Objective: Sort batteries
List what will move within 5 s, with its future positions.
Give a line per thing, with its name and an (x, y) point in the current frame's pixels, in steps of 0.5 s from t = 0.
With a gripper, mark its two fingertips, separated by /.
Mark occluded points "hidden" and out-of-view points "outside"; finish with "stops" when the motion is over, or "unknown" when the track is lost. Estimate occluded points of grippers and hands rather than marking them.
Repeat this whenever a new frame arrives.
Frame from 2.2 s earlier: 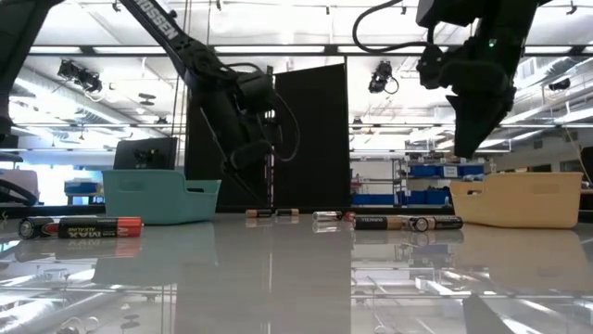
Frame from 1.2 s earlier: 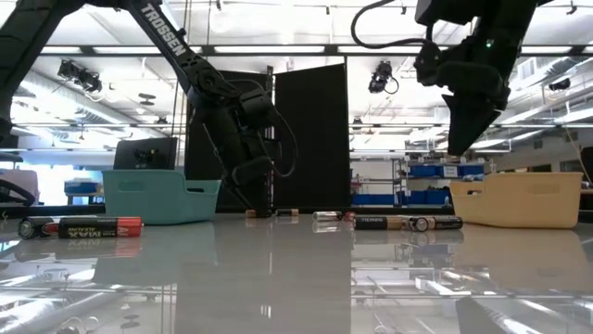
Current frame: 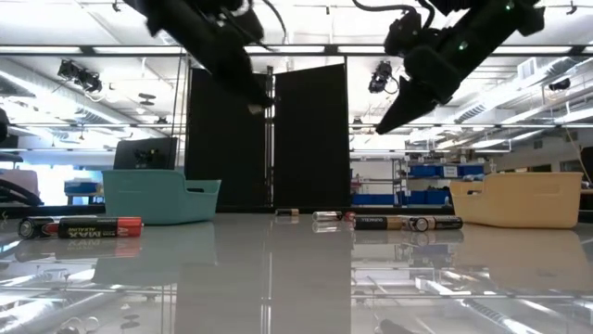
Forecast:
black and copper battery: (260, 105) (196, 127) hidden hidden hidden hidden hidden hidden hidden hidden hidden
robot's left gripper: (268, 104)/(268, 104) (201, 130)/(200, 129) (176, 187)/(174, 188) (173, 217)/(171, 218) (190, 204)/(186, 207) (221, 139)/(219, 138) (218, 93)/(212, 89) (194, 102)/(187, 98) (204, 128)/(198, 125) (223, 119)/(221, 118) (230, 128)/(228, 127)
robot's right gripper: (379, 132)/(379, 132) (367, 135)/(367, 135) (365, 137)/(365, 137) (365, 137)/(365, 137) (365, 137)/(365, 137) (370, 143)/(370, 143) (369, 143)/(369, 143) (367, 143)/(367, 143) (386, 170)/(386, 171) (445, 164)/(441, 166) (458, 200)/(447, 203)

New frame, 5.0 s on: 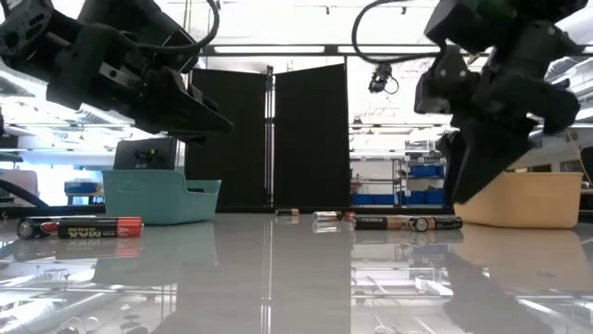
black and copper battery: (437, 223) (437, 223) (436, 223) (403, 185) (361, 137) hidden hidden hidden hidden hidden hidden
robot's left gripper: (230, 128)/(228, 127) (231, 128)/(229, 127) (231, 128)/(229, 127) (232, 125)/(230, 124) (251, 100)/(250, 98) (258, 21)/(254, 10) outside outside outside outside outside
robot's right gripper: (458, 200)/(447, 203) (454, 228)/(442, 227) (457, 236)/(453, 236) (472, 221)/(467, 221) (390, 166)/(388, 167) (317, 29)/(317, 33) (313, 11)/(313, 14) stops

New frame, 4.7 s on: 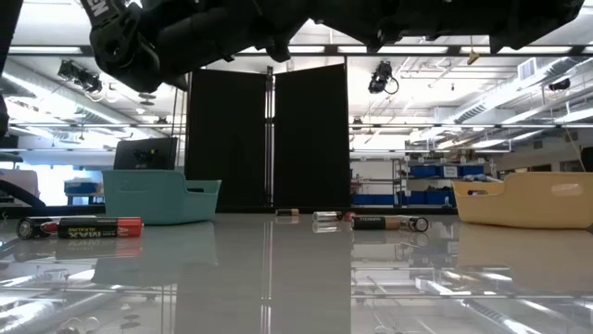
black and copper battery: hidden hidden hidden (293, 22) (231, 78) hidden hidden hidden hidden hidden hidden
robot's left gripper: outside outside outside (322, 2)/outside (250, 82)/(248, 80) (174, 173)/(172, 173) (170, 208)/(169, 208) (167, 219)/(165, 220) (185, 201)/(183, 202) (216, 151)/(216, 151) (244, 106)/(244, 106)
robot's right gripper: (313, 10)/(313, 14) (313, 12)/(313, 15) (313, 26)/(315, 32) (315, 50)/(318, 55) (332, 107)/(334, 107) (332, 109)/(332, 109) (332, 109)/(332, 109) (331, 108)/(332, 109) (331, 108)/(331, 109) (334, 114)/(334, 114) (333, 114)/(334, 114)

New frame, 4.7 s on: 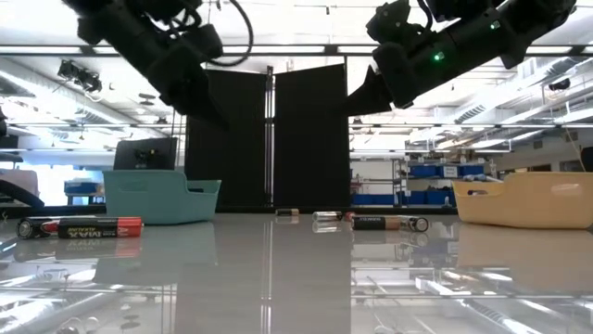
red and black battery: (346, 216) (346, 216) (346, 216) (346, 216) (346, 216) (346, 216) (346, 216) (348, 216) (359, 198) (395, 153) (434, 124)
robot's left gripper: (229, 129)/(229, 129) (246, 84)/(246, 84) (245, 93)/(245, 93) (224, 95)/(224, 95) (217, 91)/(217, 91) (218, 94)/(218, 94) (218, 93)/(218, 92) (218, 93)/(218, 93) (218, 91)/(218, 91) (220, 79)/(220, 79) (233, 65)/(233, 65)
robot's right gripper: (334, 114)/(334, 114) (333, 115)/(333, 115) (334, 119)/(335, 119) (336, 124)/(336, 124) (343, 148)/(345, 149) (339, 196)/(350, 198) (345, 215)/(359, 216) (354, 220)/(360, 220) (363, 207)/(367, 206) (396, 160)/(399, 161) (482, 96)/(486, 102)

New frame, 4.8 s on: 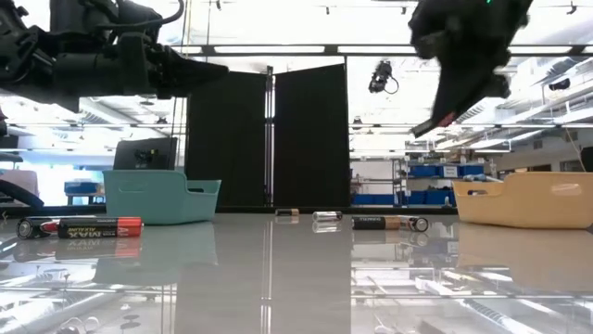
robot's left gripper: (228, 70)/(228, 70) (238, 55)/(238, 55) (243, 63)/(243, 63) (243, 61)/(243, 61) (244, 58)/(244, 58) (245, 70)/(245, 70) (243, 98)/(243, 97) (240, 115)/(240, 115) (239, 114)/(239, 114) (235, 127)/(235, 127) (230, 126)/(230, 125)
robot's right gripper: (437, 122)/(440, 126) outside outside outside outside outside outside (438, 159)/(438, 160) (360, 203)/(359, 203) (329, 187)/(329, 187) (321, 179)/(318, 179)

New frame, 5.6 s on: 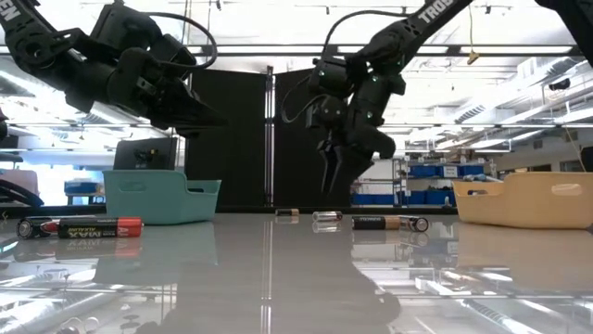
silver battery: (327, 216) (327, 216) (329, 216) (328, 208) (386, 172) (444, 147) (492, 162) hidden hidden hidden hidden
robot's left gripper: (228, 122)/(228, 122) (227, 120)/(227, 120) (227, 118)/(227, 118) (228, 120)/(227, 120) (231, 117)/(231, 117) (229, 100)/(229, 99) (237, 109)/(237, 109) (238, 120)/(238, 120) (237, 124)/(237, 124) (233, 128)/(233, 128) (229, 130)/(229, 130)
robot's right gripper: (332, 194)/(325, 194) (335, 209)/(329, 208) (338, 227)/(333, 226) (340, 209)/(338, 208) (359, 158)/(359, 159) (449, 134)/(451, 134) (504, 158)/(507, 157) (509, 185)/(513, 184) (517, 195)/(520, 194) (519, 196)/(525, 194) (514, 178)/(516, 178)

